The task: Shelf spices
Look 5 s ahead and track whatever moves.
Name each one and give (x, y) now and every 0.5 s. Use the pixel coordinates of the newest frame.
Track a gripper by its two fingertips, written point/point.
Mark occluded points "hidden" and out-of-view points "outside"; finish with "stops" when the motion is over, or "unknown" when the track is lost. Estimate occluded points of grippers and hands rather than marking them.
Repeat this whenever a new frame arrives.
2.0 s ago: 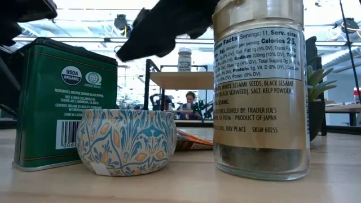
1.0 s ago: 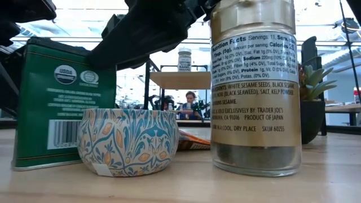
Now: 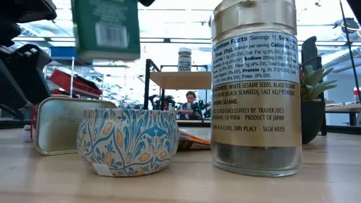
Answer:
green pepper tin: (107, 14) (149, 2) (184, 2) (200, 4) (211, 8) hidden hidden hidden (211, 28) (192, 46) (182, 50)
robot's left gripper: (54, 109)/(23, 107) (65, 102)/(43, 100) (76, 93)/(60, 88) (84, 83)/(69, 76) (84, 82)/(70, 75) (84, 82)/(70, 75) (84, 83)/(70, 75) (83, 84)/(67, 77) stops
robot's right gripper: (123, 4)/(118, 13) outside outside outside/(202, 2) (210, 4)/(210, 8) outside (233, 12)/(231, 17) (233, 17)/(232, 21) (219, 23)/(218, 27) (198, 40)/(199, 43) (186, 45)/(187, 48)

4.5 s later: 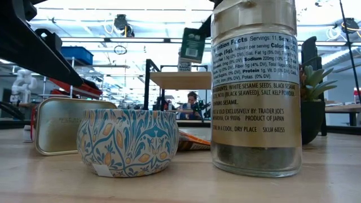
green pepper tin: (192, 46) (182, 50) (179, 55) (179, 56) (183, 58) stops
robot's left gripper: (83, 84)/(67, 77) (83, 84)/(67, 76) (82, 85)/(66, 77) (82, 85)/(66, 77) (80, 86)/(62, 78) (80, 87)/(62, 78) (79, 88)/(59, 81) (78, 88)/(59, 80) (94, 52)/(65, 31) (121, 25)/outside (136, 27)/outside
robot's right gripper: (198, 40)/(199, 43) (186, 45)/(187, 48) (182, 52)/(183, 55) (182, 52)/(183, 55) (183, 52)/(184, 56) (184, 53)/(186, 58) (190, 33)/(191, 39) outside/(205, 6) outside outside outside

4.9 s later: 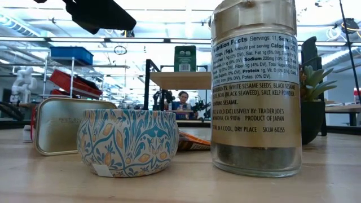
gold-labelled glass seasoning jar: (256, 86) (256, 86) (256, 86) (257, 86) (253, 85) (239, 83) (240, 84) (250, 83) (255, 83) (256, 74) (258, 50)
floral patterned round tin: (128, 143) (128, 143) (128, 143) (128, 143) (128, 143) (128, 143) (127, 143) (119, 143) stops
robot's left gripper: (135, 25)/outside (149, 37)/(127, 5) (165, 62)/(151, 40) (195, 77)/(190, 55) (218, 71)/(216, 47) (225, 60)/(226, 31) (228, 55)/(228, 28) (231, 48)/(233, 24) (229, 49)/(230, 32) (227, 47)/(227, 30) (210, 9)/outside
robot's right gripper: outside outside outside/(323, 74) (314, 69)/(290, 79) (274, 57)/(259, 71) (250, 53)/(240, 67) (254, 61)/(240, 77) (233, 61)/(224, 83) (231, 64)/(224, 81) (234, 52)/(224, 73) outside/(235, 31)

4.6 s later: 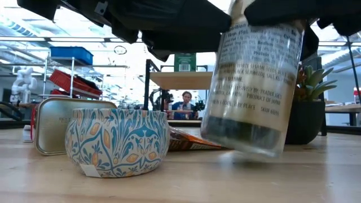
gold-labelled glass seasoning jar: (256, 72) (259, 45) (261, 18) (261, 2) (256, 1) (251, 1) (248, 11) (242, 34) (247, 48) (244, 56) (245, 56)
robot's left gripper: (226, 44)/(225, 26) (207, 7)/outside (204, 14)/outside (197, 27)/(191, 14) (191, 37)/(183, 27) (190, 38)/(181, 29) stops
robot's right gripper: (234, 47)/(225, 69) outside/(238, 21) outside outside outside outside (241, 3)/(243, 12) (233, 32)/(238, 37) (236, 45)/(243, 50) (234, 57)/(241, 61) (235, 58)/(243, 62)

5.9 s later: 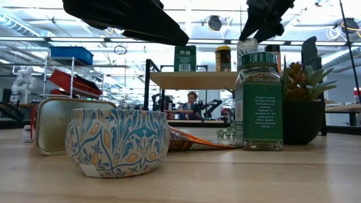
robot's left gripper: (187, 42)/(176, 35) (187, 42)/(176, 34) (186, 45)/(176, 37) (189, 47)/(183, 42) (195, 46)/(195, 43) (206, 24)/(211, 19) (207, 6)/(216, 1) outside outside outside outside
robot's right gripper: (241, 47)/(249, 53) (245, 18)/(252, 29) outside/(255, 10) outside outside outside outside outside outside/(278, 10) outside/(280, 12) outside/(288, 9)

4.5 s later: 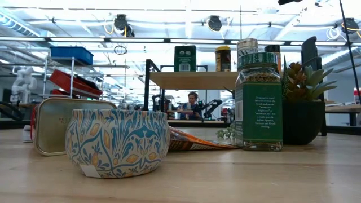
orange seasoning packet: (189, 139) (189, 139) (189, 139) (189, 139) (189, 139) (189, 139) (189, 139) (188, 138) (184, 130) (180, 122) (177, 84)
robot's left gripper: outside outside outside (186, 24)/(188, 9) (179, 51)/(188, 28) (174, 95)/(187, 76) (166, 137)/(178, 131) (168, 143)/(177, 142) (169, 136)/(172, 135) (166, 121)/(167, 119) (162, 94)/(163, 91)
robot's right gripper: outside/(280, 13) outside/(289, 8) outside outside outside outside outside outside outside outside outside

